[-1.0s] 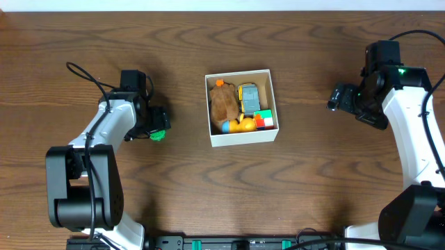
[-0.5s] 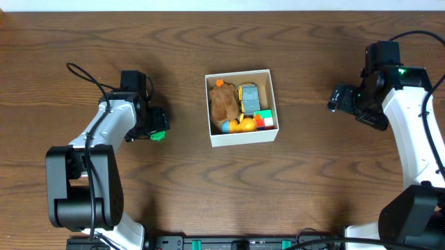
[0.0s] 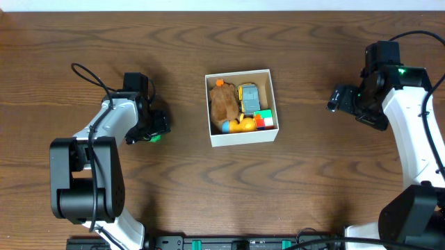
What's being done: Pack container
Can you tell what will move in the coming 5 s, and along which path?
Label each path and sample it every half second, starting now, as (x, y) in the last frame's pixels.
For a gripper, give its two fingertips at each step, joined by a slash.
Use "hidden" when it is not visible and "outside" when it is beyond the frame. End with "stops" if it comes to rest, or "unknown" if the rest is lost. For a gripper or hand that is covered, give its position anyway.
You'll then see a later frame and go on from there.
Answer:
small green toy: (154, 135) (152, 135) (152, 137) (172, 135) (199, 131) (222, 128) stops
left gripper: (131, 142)/(166, 131) (137, 142)/(161, 134) (138, 142)/(161, 135) (159, 138)/(181, 134) (189, 131)/(208, 133) (206, 123)/(226, 128) (142, 103)/(184, 102) (107, 105)/(151, 101) (100, 140)/(146, 134) (99, 151)/(145, 143) (99, 151)/(145, 142)
right gripper: (330, 109)/(369, 122) (330, 109)/(369, 122) (330, 109)/(369, 122) (330, 109)/(369, 122) (330, 109)/(369, 122) (328, 107)/(368, 119) (319, 91)/(361, 97) (305, 80)/(347, 84) (312, 118)/(355, 122) (329, 151)/(370, 159) (332, 155)/(373, 163)

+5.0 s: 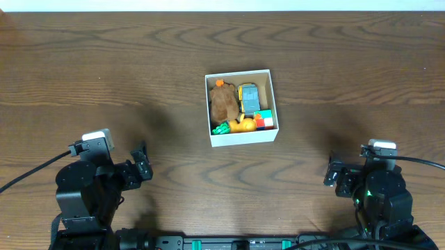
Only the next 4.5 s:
left gripper: (99, 151)/(145, 142) (99, 151)/(145, 142) (99, 151)/(145, 142) (99, 151)/(145, 142) (99, 151)/(145, 142) (101, 157)/(147, 150) (104, 167)/(150, 162) (111, 140)/(152, 140) stops
right gripper: (332, 156)/(373, 163) (337, 153)/(379, 158) (333, 137)/(377, 137) (322, 138)/(364, 135) stops

